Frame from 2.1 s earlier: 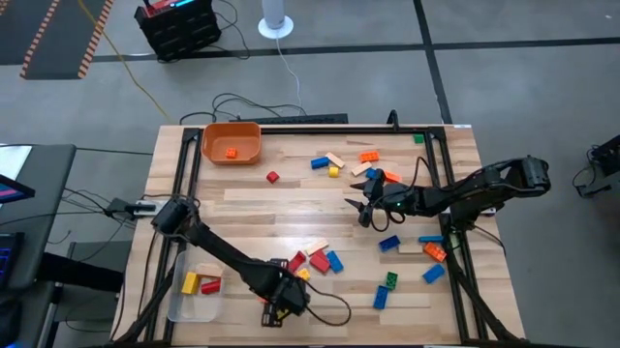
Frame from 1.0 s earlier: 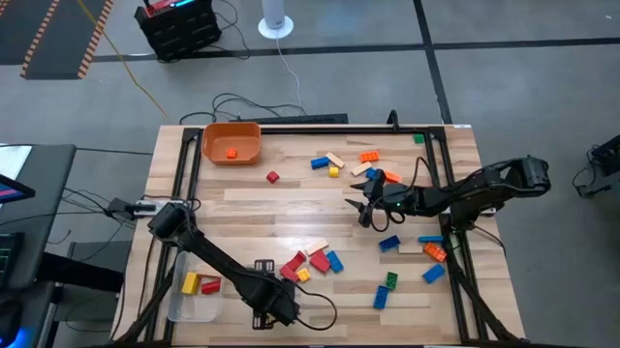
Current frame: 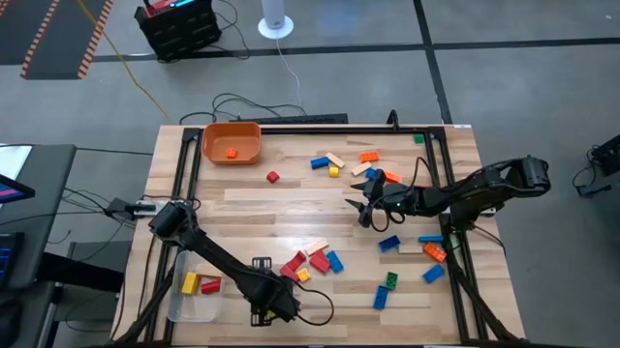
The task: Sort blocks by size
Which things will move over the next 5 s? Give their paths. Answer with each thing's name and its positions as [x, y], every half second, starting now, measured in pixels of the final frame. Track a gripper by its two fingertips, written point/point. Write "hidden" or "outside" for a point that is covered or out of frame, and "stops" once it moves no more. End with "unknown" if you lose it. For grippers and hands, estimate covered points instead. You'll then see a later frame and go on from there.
robot's left gripper: [260, 285]/[260, 301] [260, 280]/[260, 295] [261, 280]/[261, 296] [263, 283]/[263, 294] [255, 255]/[254, 264] [262, 159]/[264, 168] [240, 124]/[245, 130] [242, 132]/[248, 140] [282, 147]/[286, 158] [278, 168]/[284, 177] [270, 169]/[276, 178]

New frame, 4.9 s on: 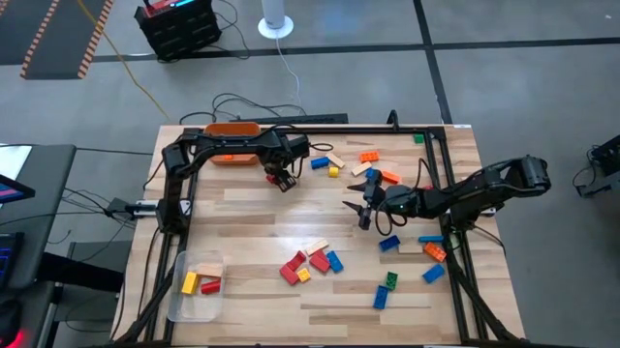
small red cube: [272, 177] [272, 177] [272, 177] hidden hidden hidden hidden hidden hidden [246, 155] [246, 155]
robot's left gripper: [271, 169]/[277, 177] [270, 169]/[276, 178] [269, 174]/[275, 183] [271, 178]/[274, 184] [273, 161]/[276, 167] [230, 134]/[236, 140] [230, 138]/[238, 148] [272, 157]/[270, 171] [300, 166]/[299, 179] [315, 155]/[316, 167] [318, 157]/[319, 169]

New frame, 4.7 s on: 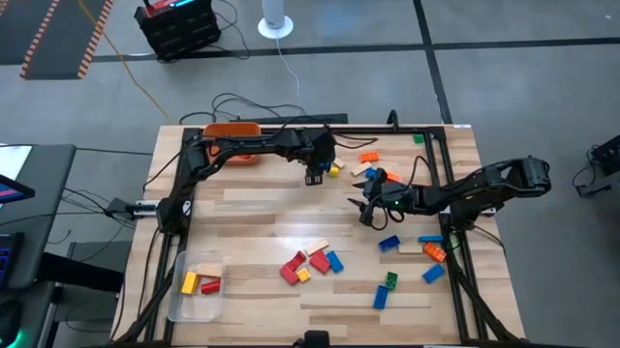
blue cylinder block: [320, 164] [320, 164] [319, 165] [310, 174] [288, 197] hidden hidden hidden [201, 260] stops
robot's left gripper: [320, 156]/[321, 168] [317, 160]/[318, 172] [317, 166]/[317, 170] [303, 169]/[304, 174] [274, 210]/[274, 215] [235, 253]/[236, 259] [189, 264]/[193, 271] [204, 269]/[211, 281] [273, 193]/[278, 205] [287, 172]/[294, 183] [287, 163]/[293, 174]
robot's right gripper: [347, 199]/[353, 185] [346, 199]/[352, 185] [346, 200]/[351, 186] [346, 200]/[352, 186] [347, 200]/[352, 186] [346, 202]/[351, 188] [346, 204]/[351, 190] [342, 223]/[344, 207] [341, 203]/[344, 187] [336, 180]/[340, 167] [330, 180]/[334, 167]

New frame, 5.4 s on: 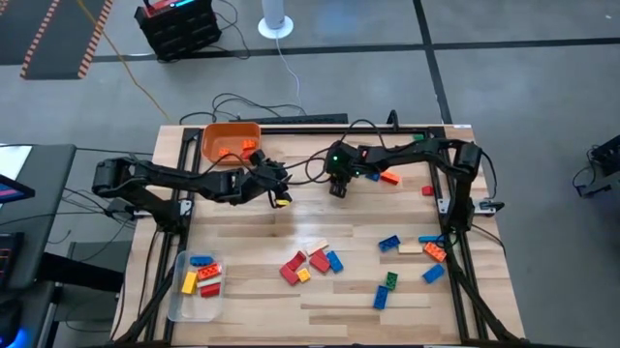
small yellow cylinder block: hidden hidden hidden hidden hidden hidden hidden [327, 208] [315, 218] [309, 216] [301, 215]
robot's left gripper: [286, 164]/[292, 174] [287, 165]/[293, 176] [290, 169]/[295, 180] [290, 169]/[295, 180] [285, 171]/[290, 182] [285, 171]/[290, 182] [288, 175]/[292, 187] [297, 192]/[299, 204] [302, 209]/[301, 221] [304, 211]/[303, 225] [305, 204]/[305, 217]
robot's right gripper: [334, 180]/[336, 171] [339, 175]/[340, 171] [341, 191]/[337, 177] [346, 184]/[339, 170] [350, 182]/[343, 169] [349, 184]/[343, 173] [345, 189]/[342, 181] [328, 217]/[326, 209] [316, 228]/[313, 219] [308, 223]/[306, 214] [302, 222]/[299, 213]

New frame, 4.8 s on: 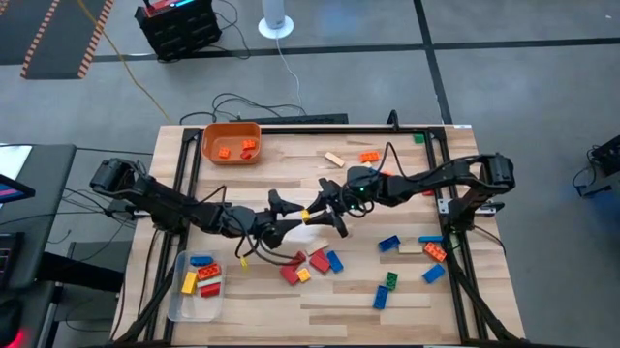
small yellow cylinder block: [305, 215] [301, 215] [301, 215] [299, 207] [295, 196] hidden hidden hidden hidden [237, 149] [237, 149]
robot's left gripper: [305, 208]/[303, 221] [306, 207]/[306, 218] [306, 208]/[306, 216] [306, 208]/[306, 218] [286, 161]/[291, 170] [246, 139]/[254, 145] [248, 135]/[260, 145] [281, 186]/[287, 200] [281, 203]/[288, 219] stops
robot's right gripper: [306, 223]/[303, 214] [300, 218]/[298, 209] [300, 218]/[298, 209] [317, 208]/[316, 193] [331, 214]/[333, 200] [332, 220]/[333, 206] [333, 246]/[330, 230] [367, 249]/[366, 233] [387, 251]/[383, 235] [391, 251]/[385, 237] [367, 249]/[364, 240]

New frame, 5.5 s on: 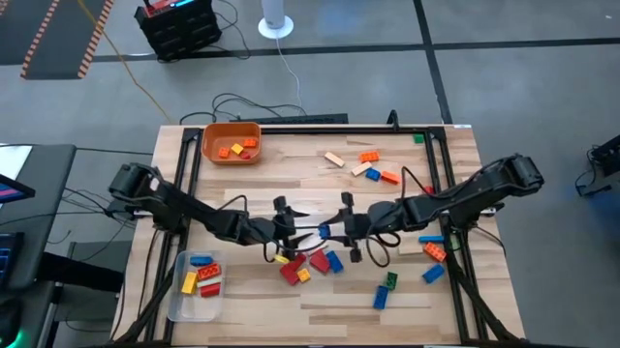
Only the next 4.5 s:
dark blue studded brick: [325, 231] [317, 233] [316, 231] [309, 229] [246, 259] [203, 295] [199, 302] stops
robot's left gripper: [310, 216]/[313, 233] [316, 215]/[319, 233] [321, 221]/[323, 240] [319, 224]/[320, 234] [243, 264]/[244, 271] [196, 288]/[202, 295] [214, 281]/[222, 288] [271, 220]/[274, 233] [288, 209]/[292, 222] [291, 210]/[294, 222]
robot's right gripper: [321, 238]/[320, 226] [313, 240]/[312, 227] [312, 237]/[311, 225] [315, 240]/[313, 222] [328, 238]/[326, 219] [328, 235]/[327, 217] [344, 247]/[343, 230] [365, 190]/[372, 176] [387, 178]/[393, 166] [388, 186]/[392, 178]

